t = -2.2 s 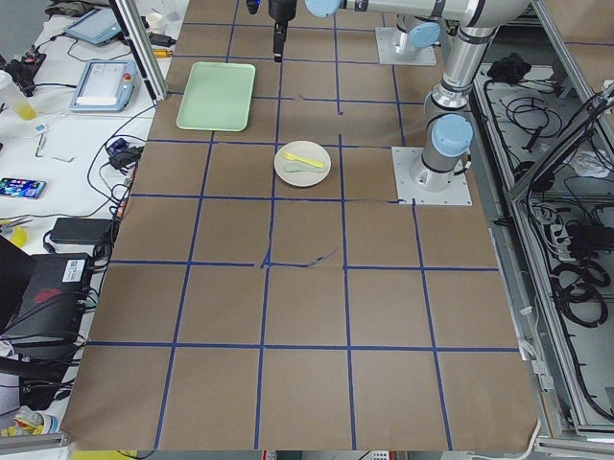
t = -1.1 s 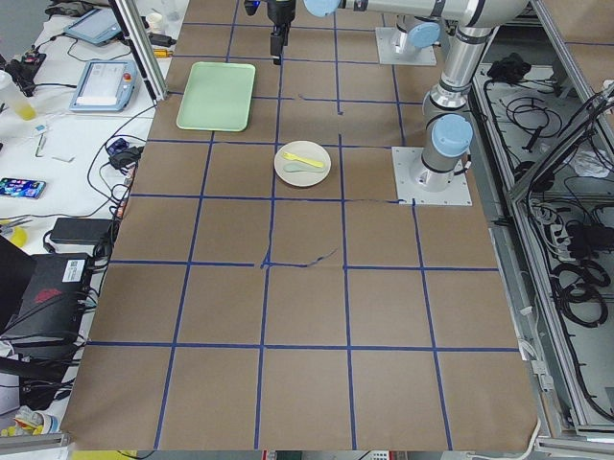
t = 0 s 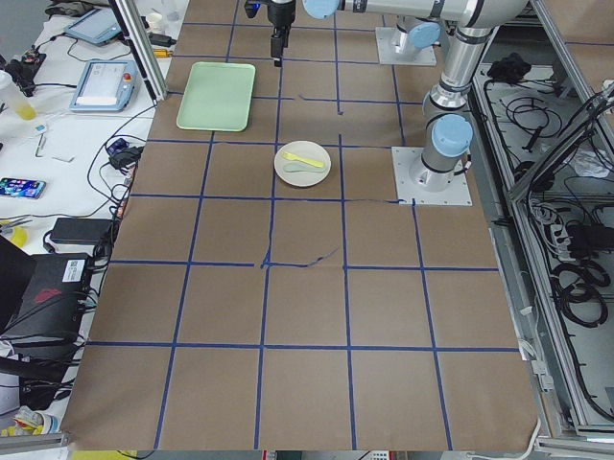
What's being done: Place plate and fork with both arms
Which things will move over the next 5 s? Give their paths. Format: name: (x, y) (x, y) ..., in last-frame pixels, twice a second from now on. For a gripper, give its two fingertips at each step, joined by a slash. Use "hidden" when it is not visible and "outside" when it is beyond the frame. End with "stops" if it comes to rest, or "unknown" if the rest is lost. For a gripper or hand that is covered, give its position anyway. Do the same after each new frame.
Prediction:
round white plate: (302, 164) (302, 164) (302, 164) (302, 164) (302, 164) (302, 164) (303, 166) (302, 165) (291, 148) (281, 132) (262, 117)
yellow plastic fork: (303, 160) (303, 160) (303, 160) (303, 160) (303, 160) (303, 161) (304, 163) (304, 163) (293, 146) (283, 130) (276, 120)
robot's left gripper: (278, 67)/(284, 49) (278, 67)/(284, 49) (279, 67)/(284, 49) (284, 92)/(288, 73) (289, 150)/(292, 130) (302, 190)/(303, 169) (305, 199)/(306, 182) (303, 193)/(303, 189) (296, 184)/(296, 180) (280, 155)/(280, 154) (260, 130)/(260, 129)

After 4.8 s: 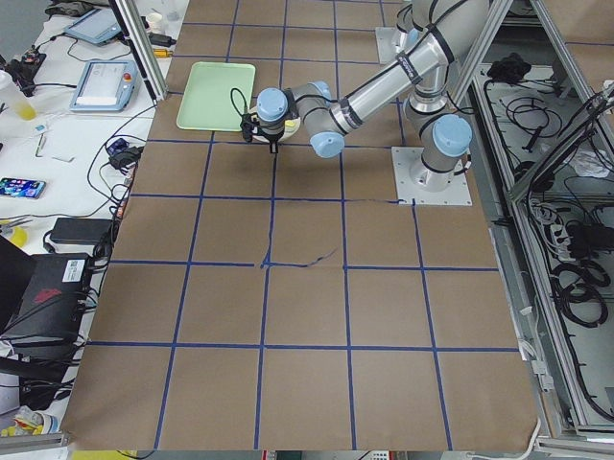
round white plate: (274, 123) (244, 108) (216, 95) (213, 91) stops
yellow plastic fork: (276, 120) hidden hidden hidden hidden hidden (213, 89) stops
robot's left gripper: (271, 140)/(271, 139) (238, 118)/(238, 116) (219, 112)/(219, 111) (215, 109)/(214, 108) (216, 107)/(216, 106) (217, 109)/(215, 103) (223, 122)/(223, 102) (250, 128)/(253, 110) (272, 88)/(275, 68) (279, 77)/(282, 57) (280, 75)/(283, 56)

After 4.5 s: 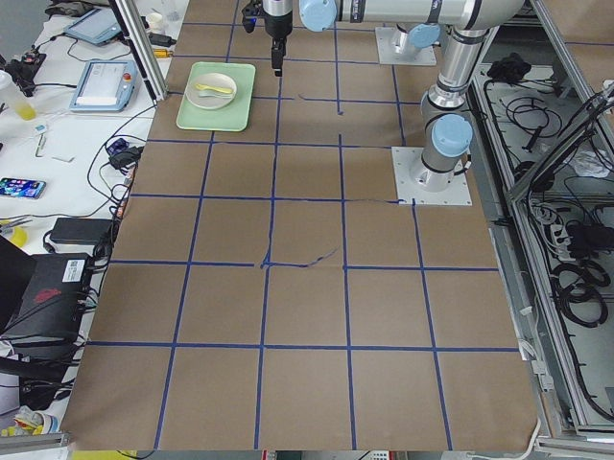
yellow plastic fork: (213, 89) (213, 89) (213, 89) (213, 89) (213, 89) (213, 89) (213, 89) (213, 88) (214, 88) (214, 83) (213, 75)
robot's left gripper: (279, 77)/(282, 57) (280, 75)/(283, 56) (281, 79)/(284, 59) (283, 82)/(286, 63) (284, 82)/(287, 62) (284, 82)/(287, 62) (284, 82)/(287, 62) (285, 86)/(288, 67) stops
robot's right gripper: outside outside (259, 25)/(261, 10) (223, 62)/(231, 49) (210, 81)/(219, 71) (209, 86)/(216, 79) (212, 88)/(216, 83) (215, 90)/(219, 85) (216, 90)/(219, 86) (217, 89)/(219, 87) (216, 82)/(217, 80)

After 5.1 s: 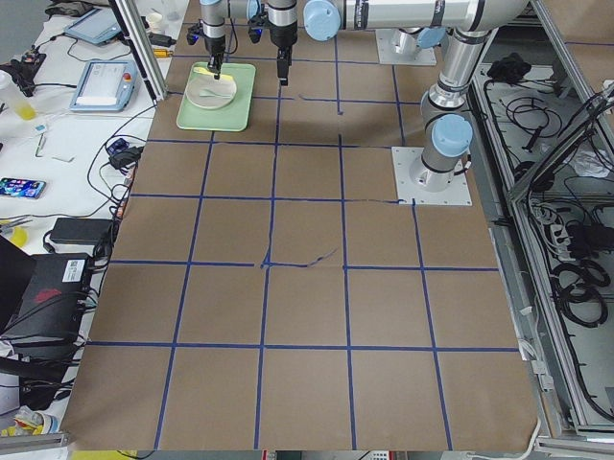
yellow plastic fork: (213, 74) (220, 69) (227, 64) (225, 68) stops
robot's right gripper: (217, 80)/(217, 79) (227, 67)/(227, 66) (232, 67)/(232, 66) (229, 71)/(229, 70) (231, 73)/(232, 68) (234, 56)/(236, 44) (259, 15)/(260, 1) outside outside stops

